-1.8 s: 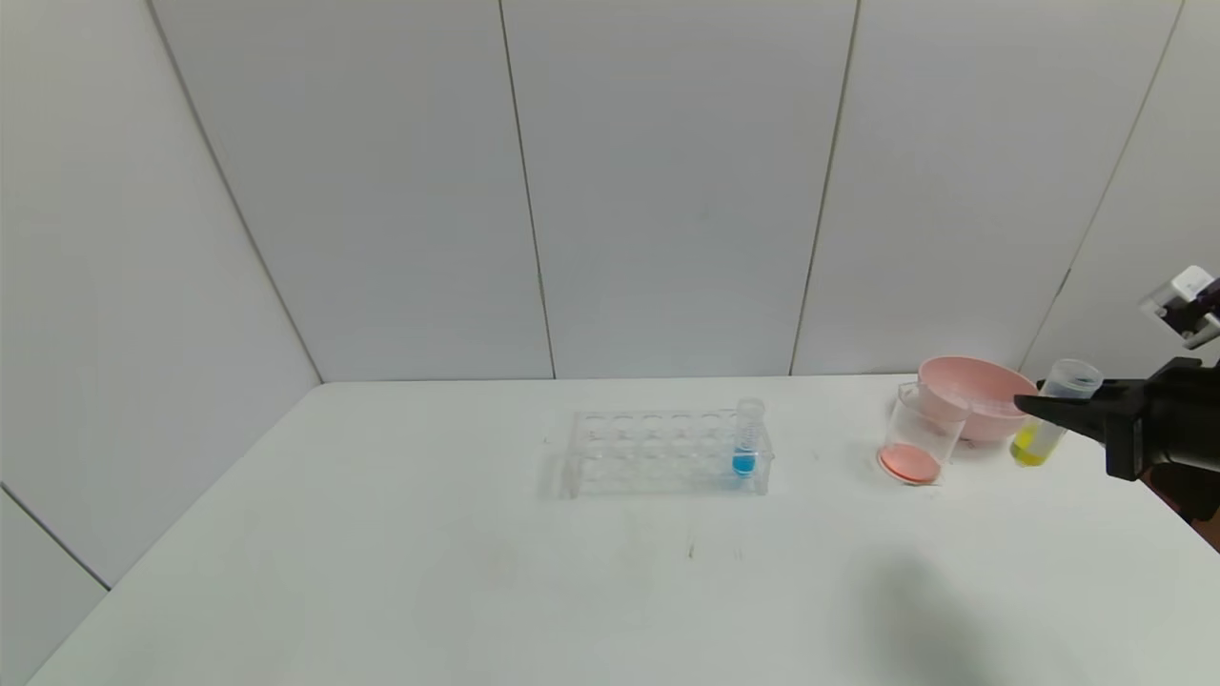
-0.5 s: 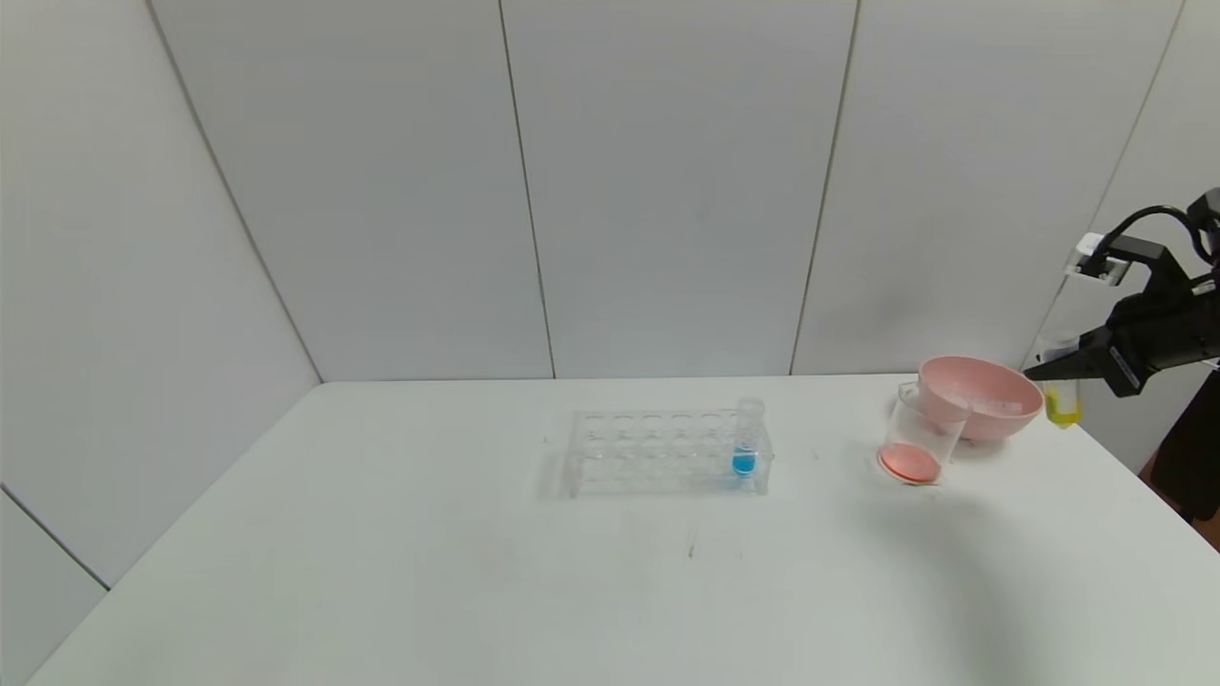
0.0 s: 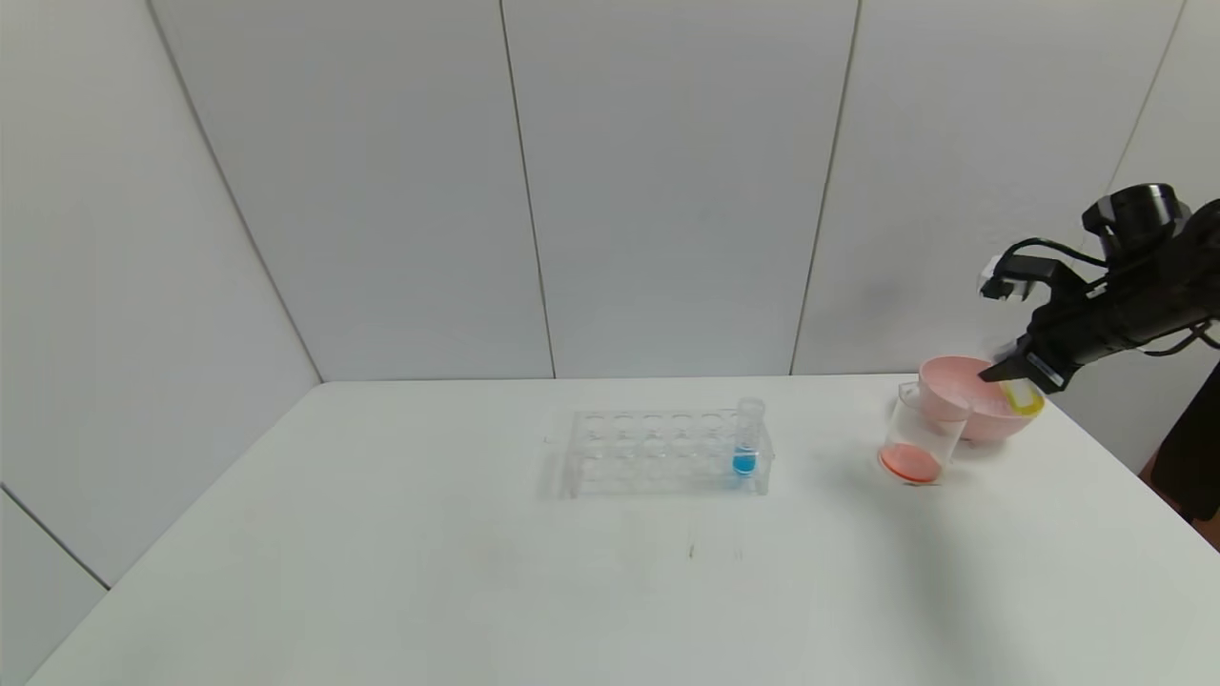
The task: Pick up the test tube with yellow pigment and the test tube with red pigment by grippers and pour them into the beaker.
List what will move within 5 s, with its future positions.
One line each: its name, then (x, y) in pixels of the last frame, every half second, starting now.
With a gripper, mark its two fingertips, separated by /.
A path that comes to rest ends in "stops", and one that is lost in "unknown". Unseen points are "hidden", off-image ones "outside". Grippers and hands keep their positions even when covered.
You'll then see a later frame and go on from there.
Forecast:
test tube with yellow pigment: (1016, 379) (1023, 376) (1037, 377) (1027, 385) (1024, 391) (1026, 385) (1028, 380) (1029, 372) (1027, 357) stops
robot's right gripper: (986, 376)/(996, 362) (995, 380)/(1002, 362) (1009, 386)/(1014, 367) (1000, 395)/(1003, 374) (998, 400)/(1001, 380) (997, 398)/(999, 377) (1006, 391)/(1006, 369) (1007, 385)/(1004, 363) (1007, 373)/(1001, 351) (1010, 360)/(1002, 339) (1010, 360)/(1001, 339)

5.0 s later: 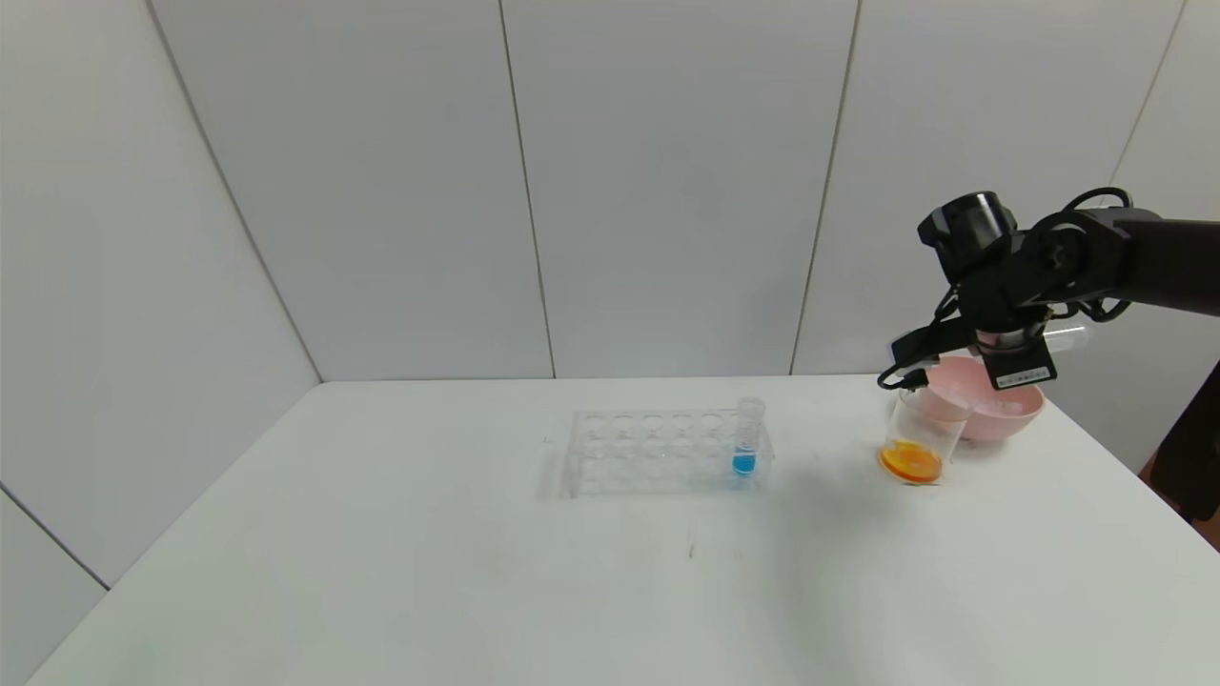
test tube with yellow pigment: (1029, 349) (1029, 338) (1029, 328) (1039, 322) (1060, 311) (1063, 314) (1060, 327) (1029, 340) (1006, 348) (992, 361) (957, 393)
robot's right gripper: (1010, 360)/(1001, 339) (1029, 338)/(1019, 315) (996, 341)/(991, 318) (1000, 332)/(1008, 310) (1034, 320)/(1055, 305) (1039, 305)/(1067, 301) (1049, 313)/(1075, 313) (1015, 324)/(1038, 326) (995, 334)/(1017, 337) (984, 336)/(1018, 340) (975, 331)/(1036, 338)

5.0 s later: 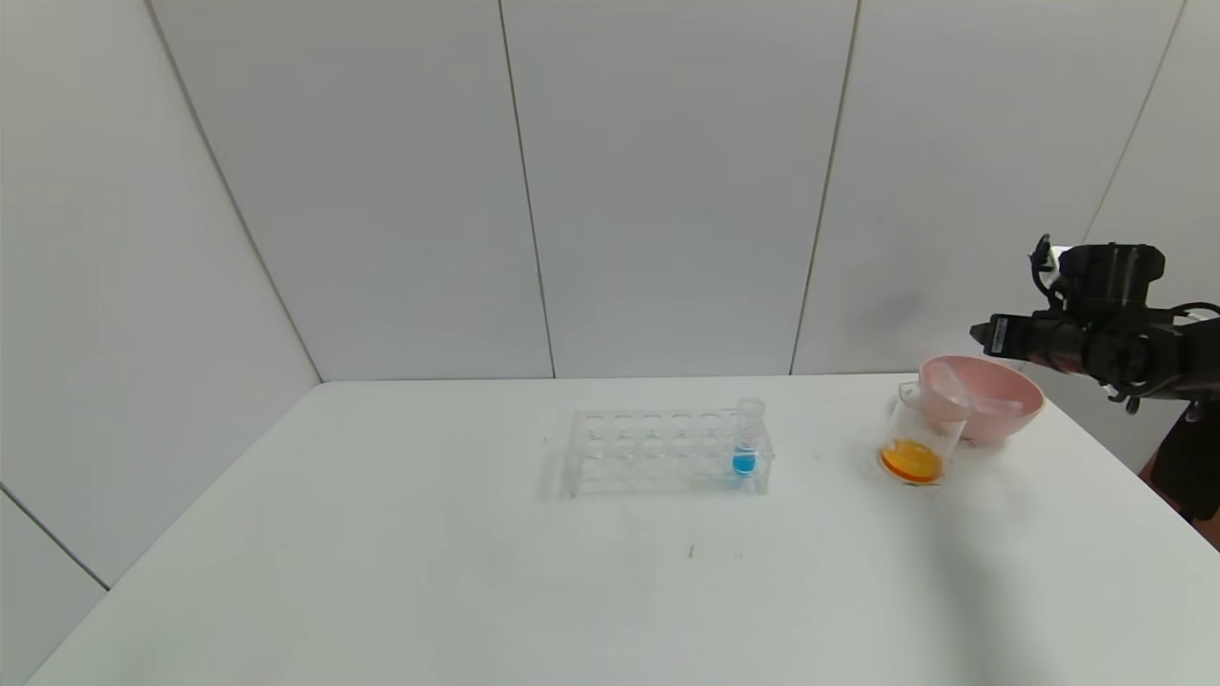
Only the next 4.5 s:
robot's right gripper: (975, 331)/(1036, 338) (955, 322)/(1029, 328) (875, 333)/(956, 334) (951, 314)/(1051, 314) (1214, 264)/outside outside outside outside outside outside

